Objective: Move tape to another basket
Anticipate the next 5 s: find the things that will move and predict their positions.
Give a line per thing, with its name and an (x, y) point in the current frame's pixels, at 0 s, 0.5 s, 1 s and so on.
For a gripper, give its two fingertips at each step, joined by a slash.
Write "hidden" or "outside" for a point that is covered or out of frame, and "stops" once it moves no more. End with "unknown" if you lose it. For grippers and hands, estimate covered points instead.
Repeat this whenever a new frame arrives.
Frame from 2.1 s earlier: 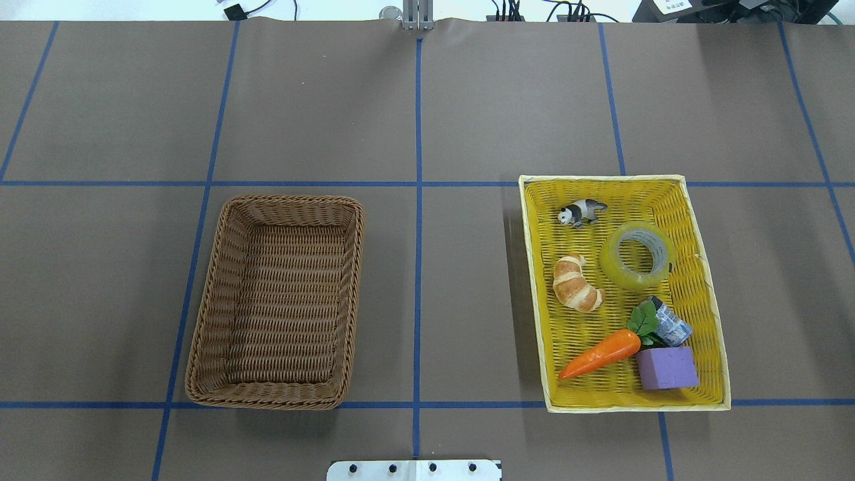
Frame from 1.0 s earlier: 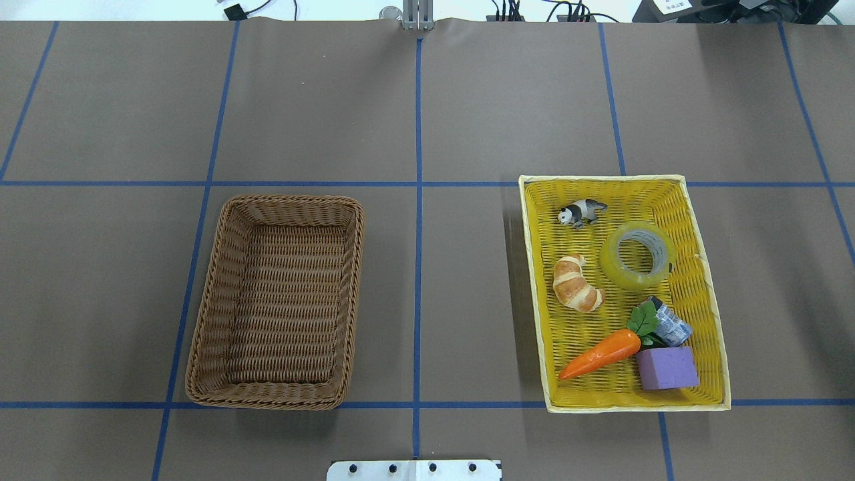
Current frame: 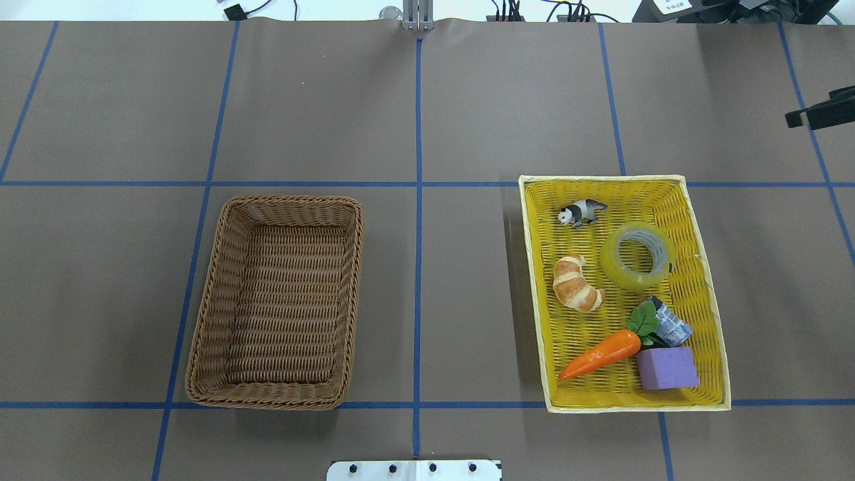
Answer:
yellow tape roll: (636, 257) (636, 257) (636, 257) (636, 257) (636, 257) (642, 215) (648, 174) (609, 144) (508, 127) (424, 128) (373, 134)
robot's left gripper: outside outside outside outside outside outside outside outside outside/(7, 72) (147, 75)/(174, 73) (265, 123)/(293, 127)
robot's right gripper: (786, 121)/(827, 101) (681, 161)/(724, 143) (643, 217)/(681, 194) (645, 235)/(675, 208) (643, 242)/(664, 221) (642, 241)/(650, 233) (670, 185)/(679, 178) (634, 124)/(644, 120) (527, 122)/(539, 122) (448, 129)/(460, 129) (395, 136)/(407, 136)

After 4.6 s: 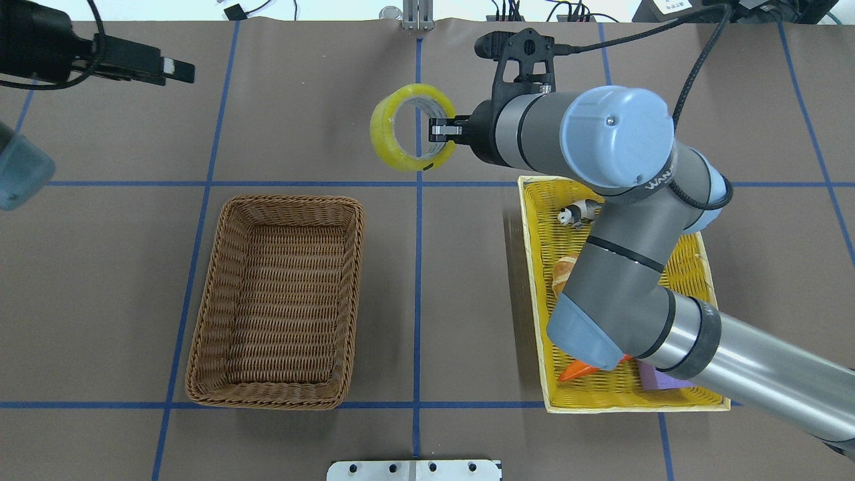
yellow tape roll: (413, 128) (366, 135) (351, 142) (344, 150) (341, 160) (336, 168) (324, 178) (304, 199) (302, 223) (300, 248) (293, 249)
robot's left gripper: (167, 79)/(194, 77) (275, 130)/(303, 135) (295, 146)/(323, 152) (301, 147)/(328, 153) (316, 148)/(334, 147) (311, 151)/(329, 148) (301, 168)/(315, 154) (279, 200)/(288, 182) (282, 232)/(291, 218) (282, 248)/(292, 238) (262, 245)/(278, 233)
robot's right gripper: (438, 130)/(451, 129) (390, 137)/(402, 137) (374, 143)/(388, 143) (365, 151)/(379, 151) (351, 162)/(392, 161) (383, 176)/(438, 173) (521, 104)/(574, 102) (708, 73)/(759, 63) (825, 86)/outside (836, 89)/outside (836, 89)/outside

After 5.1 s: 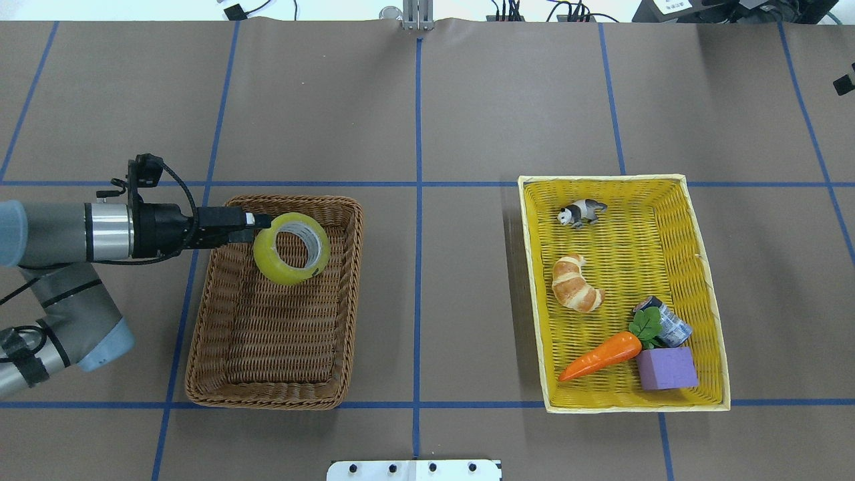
robot's left gripper: (253, 232)/(269, 220) (188, 146)/(203, 131) (40, 75)/(73, 74) outside outside outside outside outside outside outside outside
robot's right gripper: (838, 90)/outside outside outside outside outside outside outside outside outside stops

